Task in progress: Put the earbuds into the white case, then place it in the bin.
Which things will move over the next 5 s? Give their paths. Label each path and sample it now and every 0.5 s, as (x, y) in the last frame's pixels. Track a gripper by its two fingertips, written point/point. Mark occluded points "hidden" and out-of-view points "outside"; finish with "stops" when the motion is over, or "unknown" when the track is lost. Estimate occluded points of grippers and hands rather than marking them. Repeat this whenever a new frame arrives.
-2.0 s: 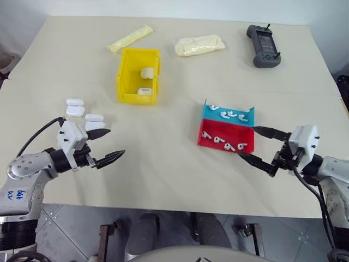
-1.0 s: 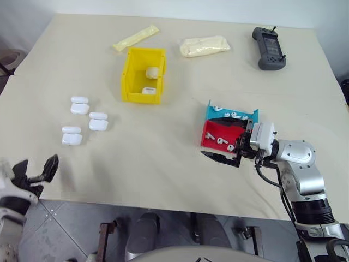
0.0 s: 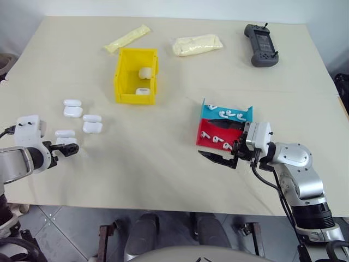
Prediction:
white earbud charging case: (66, 140) (64, 141) (64, 141) (64, 141) (93, 125) (122, 109) (152, 122) (160, 145) (191, 143) (199, 146) (202, 145)
white earbud: (230, 114) (229, 113) (228, 113) (228, 113) (234, 114) (239, 116) stops
white earbud: (241, 117) (239, 116) (239, 116) (239, 116) (244, 118) (249, 120) (249, 120) (249, 120) (249, 119) hidden (249, 117)
white earbud: (223, 115) (221, 114) (221, 114) (221, 114) (226, 115) (231, 117) stops
red and blue tray: (225, 127) (224, 127) (223, 127) (223, 127) (228, 128) (233, 130) stops
left gripper: (79, 147)/(74, 148) (83, 143)/(76, 146) (79, 141)/(73, 145) (77, 145)/(73, 146) (98, 126)/(104, 133) (119, 108)/(136, 121) (150, 118)/(163, 136) (158, 137)/(168, 159) (189, 132)/(198, 158) (197, 136)/(205, 162) (200, 135)/(208, 162)
right gripper: (207, 121)/(198, 151) (207, 120)/(197, 151) (209, 120)/(197, 149) (208, 120)/(196, 149) (215, 122)/(203, 151) (221, 124)/(209, 152) (244, 132)/(231, 160) (263, 137)/(248, 165) (261, 136)/(249, 162) (247, 139)/(240, 159) (248, 141)/(245, 157)

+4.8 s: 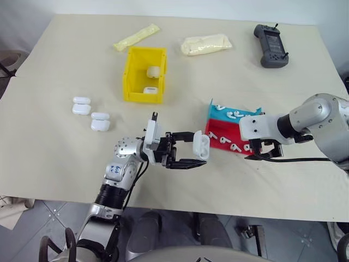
white earbud charging case: (201, 146) (203, 144) (204, 143) (204, 142) (204, 142) (204, 142) (197, 140) (193, 135) stops
white earbud: (249, 147) hidden hidden hidden hidden hidden (239, 151) (227, 112) (214, 108) (206, 118) (203, 123)
white earbud: (238, 114) (237, 113) (236, 112) (235, 111) (234, 110) (234, 110) (235, 110) hidden (230, 109) stops
white earbud: (249, 118) (248, 116) (247, 115) (246, 114) (245, 113) (245, 113) (246, 114) hidden (241, 112) stops
white earbud: (231, 115) (229, 114) (229, 113) (227, 112) (226, 111) (227, 111) (227, 112) hidden hidden (223, 111) (224, 111)
red and blue tray: (233, 128) (233, 127) (232, 126) (230, 124) (230, 123) (230, 123) (231, 123) (230, 123) stops
left gripper: (200, 136)/(207, 162) (202, 134)/(209, 161) (202, 133)/(210, 160) (202, 133)/(210, 159) (202, 133)/(210, 159) (202, 133)/(210, 159) (196, 132)/(204, 157) (192, 128)/(200, 152) stops
right gripper: (248, 141)/(244, 158) (248, 142)/(246, 155) (247, 143)/(248, 153) (247, 143)/(249, 151) (246, 144)/(247, 150) (245, 144)/(246, 150) (239, 146)/(238, 155) (229, 108)/(220, 116) (216, 104)/(206, 112) (208, 114)/(198, 123) (204, 119)/(196, 127)

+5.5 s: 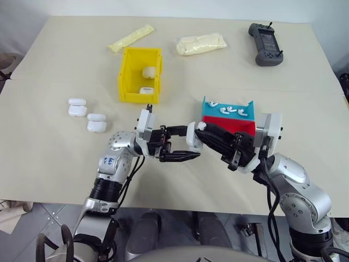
white earbud: (201, 127) (201, 129) (197, 133) (193, 136) (199, 137) stops
right gripper: (202, 123)/(195, 130) (218, 121)/(207, 138) (246, 126)/(232, 152) (264, 114)/(251, 139) (248, 94)/(240, 113) (242, 99)/(237, 112) (244, 107)/(242, 119) (245, 109)/(243, 119) (243, 110)/(241, 117) (242, 110)/(239, 115) (246, 107)/(244, 111)

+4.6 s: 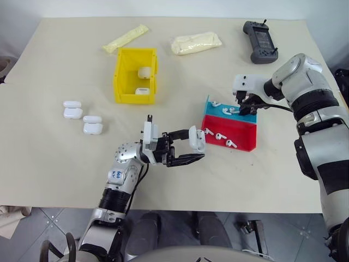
white earbud charging case: (197, 140) (197, 141) (197, 140) (196, 139) (196, 139) (198, 133) stops
white earbud: (200, 135) (201, 136) (200, 135) (200, 134) (199, 134) (201, 129) stops
white earbud: (234, 111) (233, 110) (234, 110) (233, 109) (233, 109) (246, 85) (232, 108) (216, 126) (208, 132) (204, 135) (203, 135)
left gripper: (195, 133)/(205, 155) (196, 134)/(205, 156) (195, 134)/(205, 156) (195, 133)/(205, 155) (194, 133)/(204, 154) (196, 127)/(205, 149) (197, 125)/(206, 147) stops
right gripper: (242, 110)/(239, 115) (247, 106)/(245, 110) (236, 103)/(233, 113) (233, 105)/(231, 113) (233, 106)/(231, 112) (248, 82)/(243, 89) (234, 105)/(229, 110) (219, 123)/(214, 128) (211, 129)/(205, 134) (207, 131)/(200, 137) (206, 132)/(196, 146)

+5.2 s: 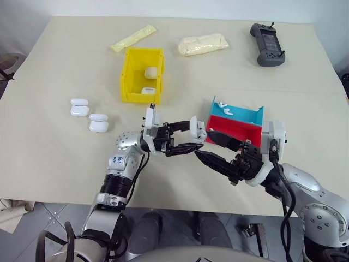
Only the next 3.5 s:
white earbud charging case: (198, 130) (193, 136) (191, 142) (195, 141) (183, 118) (130, 68) (139, 68) (147, 69)
left gripper: (196, 124)/(204, 145) (193, 128)/(196, 149) (192, 132)/(193, 153) (196, 130)/(198, 152) (181, 110)/(188, 128) (120, 73)/(140, 77) (129, 85)/(146, 97) (138, 96)/(152, 118)
right gripper: (206, 132)/(194, 151) (218, 140)/(211, 151) (212, 138)/(209, 143) (202, 133)/(200, 136) (223, 128)/(216, 136) (237, 108)/(214, 132) (236, 112)/(215, 137) (234, 116)/(217, 141)

